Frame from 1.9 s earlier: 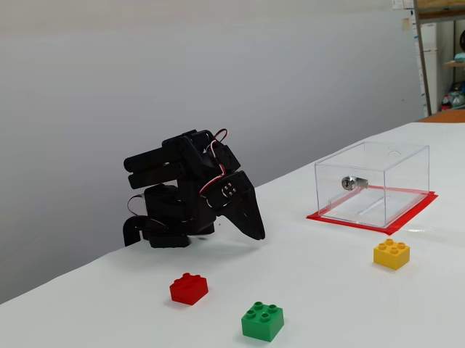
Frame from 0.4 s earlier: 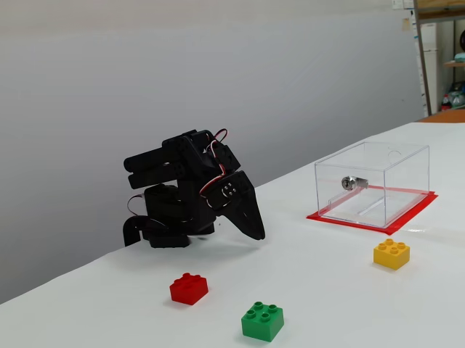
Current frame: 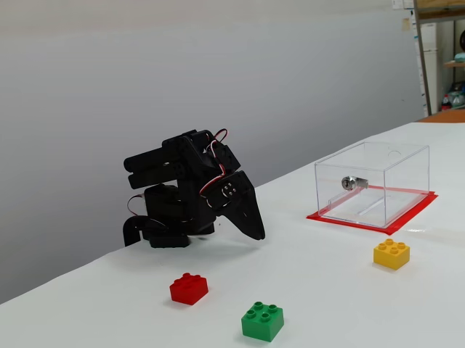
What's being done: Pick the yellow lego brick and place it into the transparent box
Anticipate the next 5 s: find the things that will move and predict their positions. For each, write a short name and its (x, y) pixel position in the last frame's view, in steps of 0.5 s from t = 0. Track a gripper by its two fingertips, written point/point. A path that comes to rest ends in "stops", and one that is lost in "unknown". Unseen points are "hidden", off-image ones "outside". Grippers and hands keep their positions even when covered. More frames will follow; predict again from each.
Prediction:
gripper: (259, 239)/(259, 239) (259, 239)/(259, 239) (259, 239)/(259, 240) (262, 231)/(262, 231) (267, 197)/(264, 198) (291, 186)/(273, 197) (323, 184)/(304, 196) (335, 202)/(306, 219) (361, 220)/(332, 241) (387, 228)/(362, 250) (397, 234)/(375, 257)

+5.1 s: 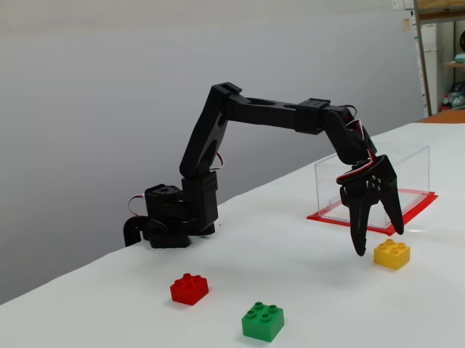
yellow lego brick: (392, 254) (392, 254) (392, 254) (392, 254) (395, 252) (400, 227) (405, 197) (402, 157) (389, 121) (381, 106) (376, 108)
gripper: (398, 237)/(376, 260) (397, 250)/(375, 273) (401, 251)/(379, 274) (402, 254)/(388, 269) (402, 254)/(394, 263) (402, 254)/(394, 262) (415, 217)/(408, 225) (403, 163)/(397, 171) (395, 112)/(392, 118) (384, 104)/(385, 109) (373, 107)/(377, 112)

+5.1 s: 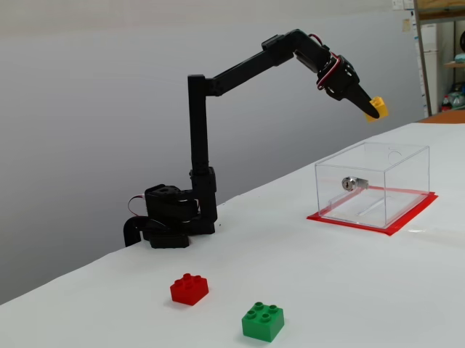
yellow lego brick: (376, 109) (376, 109) (373, 196) stops
gripper: (374, 108)/(377, 113) (374, 108)/(377, 113) (373, 108)/(381, 119) (373, 108)/(381, 120) (382, 106)/(382, 107) (364, 112)/(364, 112) (317, 143)/(316, 143) (281, 178)/(281, 178) (266, 210)/(266, 210) (261, 237)/(261, 237) (261, 241)/(261, 241)

